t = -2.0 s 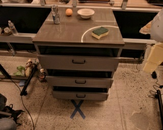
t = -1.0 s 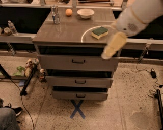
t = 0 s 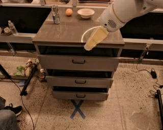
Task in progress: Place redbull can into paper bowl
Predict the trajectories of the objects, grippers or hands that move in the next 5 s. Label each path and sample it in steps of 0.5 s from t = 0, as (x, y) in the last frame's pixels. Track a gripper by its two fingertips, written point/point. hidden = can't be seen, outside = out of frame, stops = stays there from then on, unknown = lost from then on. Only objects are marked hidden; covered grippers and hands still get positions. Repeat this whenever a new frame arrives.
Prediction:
robot gripper with yellow fingers: (87, 48)/(97, 20) (86, 48)/(99, 21) (89, 44)/(104, 18) (89, 37)/(107, 16) (83, 34)/(103, 19) (76, 29)/(95, 18) (70, 21)/(85, 12) (66, 20)/(81, 12) (57, 19)/(71, 11) (50, 19)/(63, 11) (45, 18)/(57, 10)

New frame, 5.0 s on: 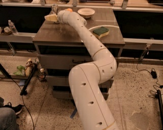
slim silver and blue Red Bull can: (56, 14) (55, 14) (55, 14) (54, 14) (57, 13) (65, 9) (68, 7) (75, 6) (80, 5) (84, 5) (85, 6)
robot gripper with yellow fingers: (45, 18)/(57, 10) (46, 17)/(55, 10) (47, 15)/(55, 11) (50, 15)/(56, 11) (52, 13)/(58, 10) (61, 10)/(67, 6) (64, 8)/(71, 5) (71, 7)/(77, 3) (76, 5)/(82, 2) (79, 4)/(86, 1) (80, 3)/(87, 1)

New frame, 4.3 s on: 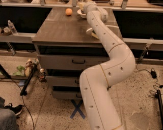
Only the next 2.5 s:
slim silver and blue Red Bull can: (84, 5) (84, 6) (85, 6) (86, 7) (87, 9) (87, 10)
robot gripper with yellow fingers: (79, 4)/(86, 2) (79, 4)/(87, 1) (80, 3)/(88, 1) (80, 3)/(90, 1) (80, 3)/(93, 1) (80, 3)/(95, 1)

